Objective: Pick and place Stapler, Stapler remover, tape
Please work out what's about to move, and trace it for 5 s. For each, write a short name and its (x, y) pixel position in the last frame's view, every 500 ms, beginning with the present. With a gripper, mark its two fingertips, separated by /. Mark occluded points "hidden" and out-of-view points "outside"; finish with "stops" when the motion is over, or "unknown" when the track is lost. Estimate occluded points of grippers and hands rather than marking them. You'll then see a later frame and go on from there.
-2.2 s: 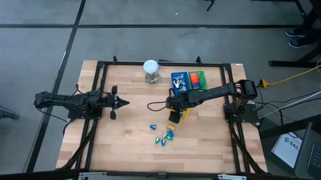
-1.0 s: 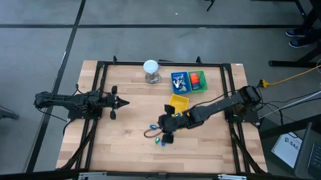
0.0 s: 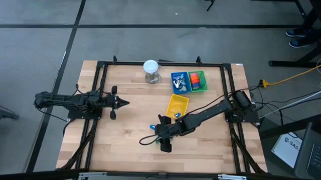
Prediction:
robot's right gripper: (157, 141)/(157, 134) (156, 136)/(157, 128) (153, 130)/(154, 123) (152, 127)/(154, 122) (153, 127)/(153, 125) (153, 122)/(153, 120) (166, 115)/(167, 113) (176, 111)/(177, 109) (175, 110)/(177, 108) (173, 110)/(174, 107) (169, 113)/(172, 105)

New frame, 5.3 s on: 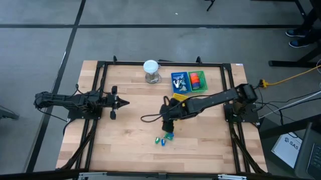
robot's right gripper: (163, 121)/(166, 113) (164, 140)/(165, 131) (159, 145)/(156, 136) (158, 142)/(155, 134) (157, 140)/(156, 138) (155, 136)/(155, 134) (155, 124)/(155, 122) (166, 115)/(166, 113) (176, 109)/(177, 108) (175, 107)/(176, 104) (172, 107)/(173, 104)

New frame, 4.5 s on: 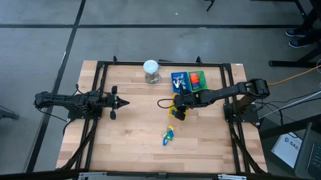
robot's right gripper: (175, 107)/(176, 104) (172, 107)/(173, 104) (168, 109)/(170, 103) (165, 113)/(166, 107) (164, 117)/(165, 110) (164, 120)/(166, 113) (163, 125)/(165, 119) (160, 140)/(160, 133) (164, 148)/(160, 141) (166, 147)/(162, 140) (166, 143)/(163, 139)

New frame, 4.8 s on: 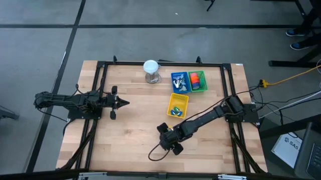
small blue stapler: hidden hidden (154, 132) (148, 123) (158, 115) (168, 108) (171, 107) stops
robot's right gripper: (166, 144)/(162, 139) (164, 139)/(163, 137) (154, 131)/(154, 129) (148, 124)/(148, 121) (152, 112)/(152, 110) (168, 107)/(168, 105) (174, 103)/(174, 102) (174, 106)/(174, 104) (172, 109)/(172, 107) stops

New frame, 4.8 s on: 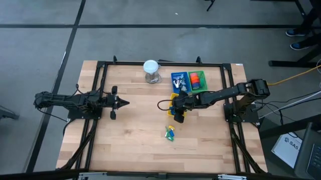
robot's right gripper: (172, 110)/(172, 107) (172, 111)/(172, 108) (172, 112)/(173, 109) (172, 113)/(173, 108) (171, 115)/(172, 109) (168, 118)/(169, 112) (167, 128)/(167, 121) (170, 136)/(173, 130) (172, 136)/(176, 131) (169, 136)/(172, 131) (169, 133)/(170, 131)

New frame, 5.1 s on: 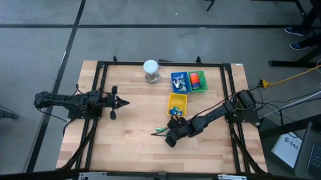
robot's right gripper: (168, 134)/(170, 132) (167, 133)/(168, 130) (165, 126)/(166, 124) (172, 116)/(173, 113) (180, 105)/(181, 102) (181, 103)/(183, 101) (179, 106)/(180, 104) (178, 108)/(179, 105) (177, 110)/(180, 104) (176, 109)/(178, 103) (173, 113)/(174, 106)

